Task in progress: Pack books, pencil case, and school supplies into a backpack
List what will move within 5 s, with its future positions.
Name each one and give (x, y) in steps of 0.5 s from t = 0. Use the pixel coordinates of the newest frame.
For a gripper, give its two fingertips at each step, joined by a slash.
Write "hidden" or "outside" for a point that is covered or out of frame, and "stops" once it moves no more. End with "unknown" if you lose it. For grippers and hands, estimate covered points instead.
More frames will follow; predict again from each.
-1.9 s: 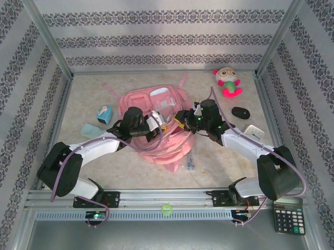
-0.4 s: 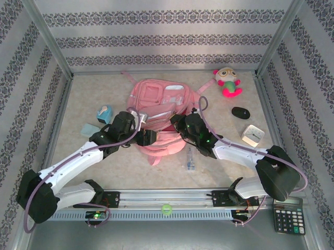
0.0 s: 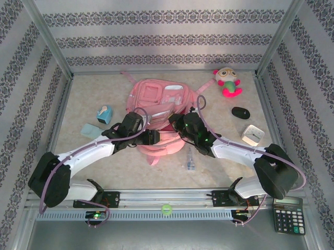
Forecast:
pink backpack: (162, 117) (161, 116) (161, 117) (166, 116) (169, 117) (170, 118) (172, 118) (172, 122) (172, 122) (166, 118) (162, 118)
clear ruler with blue print: (190, 158) (190, 158) (190, 158) (190, 158) (190, 158) (189, 159) (189, 159) (195, 164) stops
left gripper: (161, 137)/(161, 135) (161, 136)/(161, 134) (156, 137)/(156, 135) (147, 135)/(147, 133) (146, 135)/(146, 133) (148, 136)/(148, 134) (148, 135)/(148, 133) (143, 124)/(142, 122) (141, 116)/(141, 114) (135, 115)/(135, 113) (137, 122)/(137, 120)
right gripper: (169, 117)/(171, 119) (168, 117)/(170, 119) (172, 116)/(177, 125) (180, 114)/(185, 123) (187, 110)/(187, 116) (158, 134)/(161, 137) (159, 130)/(161, 133) (170, 128)/(172, 130) (171, 124)/(173, 127) (156, 121)/(157, 123) (151, 122)/(153, 124)

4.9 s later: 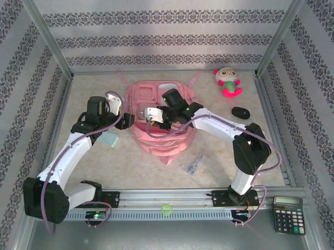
pink backpack: (162, 118) (160, 120) (164, 120) (165, 121) (165, 121) (165, 121) (165, 120) (165, 120) (166, 121) (169, 123) (172, 125)
pale blue pencil case: (99, 135) (99, 135) (99, 135) (99, 135) (99, 135) (99, 135) (99, 135) (100, 135) (98, 130) (114, 120) (139, 121)
left gripper: (136, 121)/(136, 119) (141, 128)/(142, 123) (145, 118)/(145, 115) (146, 113)/(145, 110) (137, 115)/(137, 112) (117, 130)/(123, 121) (105, 142)/(116, 128) (105, 146)/(114, 134) (103, 142)/(111, 132) (121, 136)/(121, 130) (135, 140)/(129, 132)
right gripper: (151, 122)/(152, 124) (152, 121)/(153, 124) (157, 119)/(158, 122) (164, 114)/(166, 118) (166, 110)/(168, 114) (161, 112)/(163, 114) (160, 112)/(162, 114) (160, 112)/(162, 114) (160, 111)/(162, 113) (164, 109)/(166, 111) (167, 107)/(168, 109)

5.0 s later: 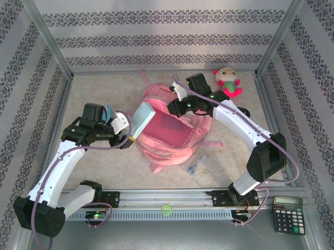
pale blue pencil case: (139, 121) (156, 127) (154, 130) (162, 131) (162, 131) (163, 130) (170, 126) (173, 122) (175, 118) (174, 111) (174, 110)
left gripper: (135, 140)/(129, 132) (147, 140)/(145, 129) (146, 140)/(144, 128) (154, 140)/(152, 122) (152, 140)/(148, 131) (155, 139)/(154, 136) (162, 137)/(161, 134) (165, 137)/(164, 134) (168, 134)/(166, 131) (167, 121)/(166, 118) (159, 117)/(158, 113)

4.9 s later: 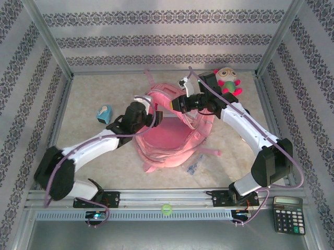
pink backpack: (173, 126) (173, 126) (173, 126) (173, 126) (173, 126) (172, 125) (172, 124) (171, 123) (170, 123) (169, 123) (166, 124)
blue pencil sharpener: (104, 114) (104, 114) (104, 114) (105, 116) (111, 111) (128, 113) (148, 118) (168, 122) hidden hidden hidden
left gripper: (163, 118)/(163, 115) (141, 114)/(140, 109) (120, 110)/(118, 104) (114, 118)/(113, 109) (119, 114)/(120, 106) (134, 114)/(135, 107) (150, 116)/(150, 108) (166, 117)/(166, 110) (149, 108)/(149, 104) (143, 117)/(142, 113) (147, 132)/(147, 129)
right gripper: (170, 104)/(170, 107) (170, 104)/(170, 107) (170, 104)/(170, 107) (170, 104)/(170, 107) (169, 102)/(169, 105) (167, 103)/(168, 105) (166, 104)/(166, 106) (164, 105)/(165, 107) (152, 124)/(154, 128) (166, 137)/(167, 141) (179, 130)/(179, 133)

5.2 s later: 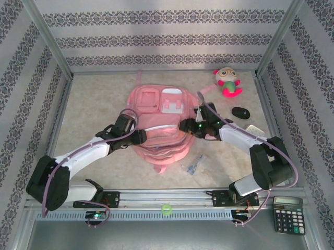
pink backpack: (163, 124) (159, 121) (159, 121) (159, 121) (160, 121) (158, 119) stops
left gripper: (149, 137)/(148, 135) (155, 140)/(150, 130) (158, 148)/(149, 126) (156, 133)/(155, 131) (159, 129)/(157, 127) (157, 126)/(156, 124) (141, 121)/(141, 116) (139, 116)/(138, 113) (137, 118)/(136, 116) (134, 122)/(134, 120) (132, 124)/(131, 122)
right gripper: (178, 124)/(179, 128) (178, 127)/(180, 132) (170, 135)/(181, 146) (163, 134)/(171, 145) (160, 129)/(167, 140) (168, 124)/(172, 132) (179, 134)/(181, 139) (166, 143)/(168, 146) (164, 145)/(166, 148) (166, 143)/(168, 146) (165, 141)/(167, 144)

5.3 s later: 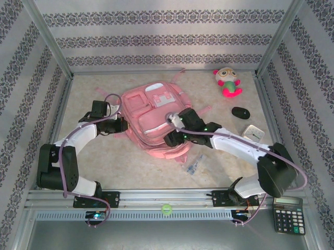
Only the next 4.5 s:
pink backpack: (158, 119) (156, 119) (151, 117) (144, 118) (141, 119) (141, 118) (143, 119) (146, 120) stops
left gripper: (129, 126)/(129, 123) (130, 132)/(130, 130) (143, 143)/(144, 140) (154, 149)/(154, 144) (154, 146)/(147, 126) (152, 142)/(147, 128) (153, 138)/(151, 133) (153, 135)/(152, 133) stops
right gripper: (164, 140)/(166, 143) (168, 135)/(169, 139) (167, 131)/(169, 134) (166, 125)/(168, 128) (163, 119)/(165, 122) (165, 116)/(166, 120) (159, 136)/(160, 140) (154, 138)/(155, 141) (155, 136)/(156, 139) (158, 138)/(160, 144)

